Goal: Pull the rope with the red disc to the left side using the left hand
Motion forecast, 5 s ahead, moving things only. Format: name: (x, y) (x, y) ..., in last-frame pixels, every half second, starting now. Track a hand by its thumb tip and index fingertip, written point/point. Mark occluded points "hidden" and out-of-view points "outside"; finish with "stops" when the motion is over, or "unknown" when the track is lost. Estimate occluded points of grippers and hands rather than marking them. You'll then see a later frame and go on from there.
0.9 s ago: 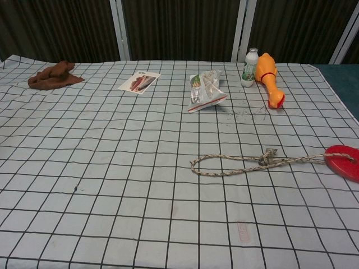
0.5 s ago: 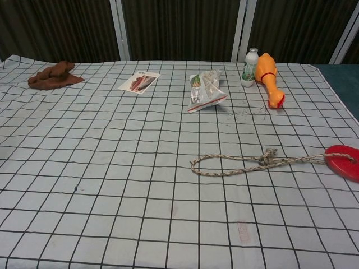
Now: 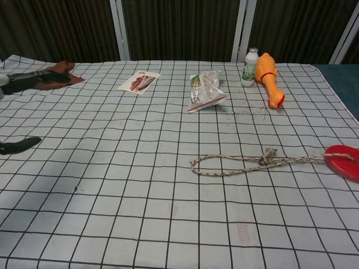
red disc: (352, 164) (352, 164) (352, 164) (352, 164) (352, 164) (351, 164) (337, 164) (324, 165) (300, 165) (155, 152) (48, 147)
knotted beige rope: (265, 163) (265, 163) (265, 163) (265, 163) (265, 163) (264, 163) (253, 170) (243, 175) (221, 159) (81, 130) (10, 132)
five-fingered robot hand: (40, 140)/(70, 80) (152, 179)/(187, 131) (178, 191)/(214, 151) (182, 189)/(217, 155) (169, 187)/(200, 165) (165, 188)/(193, 168) (167, 186)/(179, 175) (167, 183)/(169, 178) (142, 148)/(143, 144) outside outside

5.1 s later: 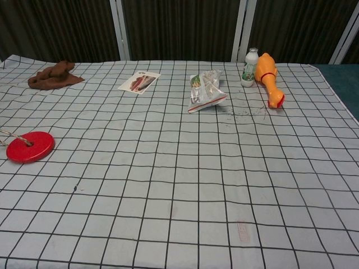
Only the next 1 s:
knotted beige rope: (1, 134) (6, 116) (28, 127)

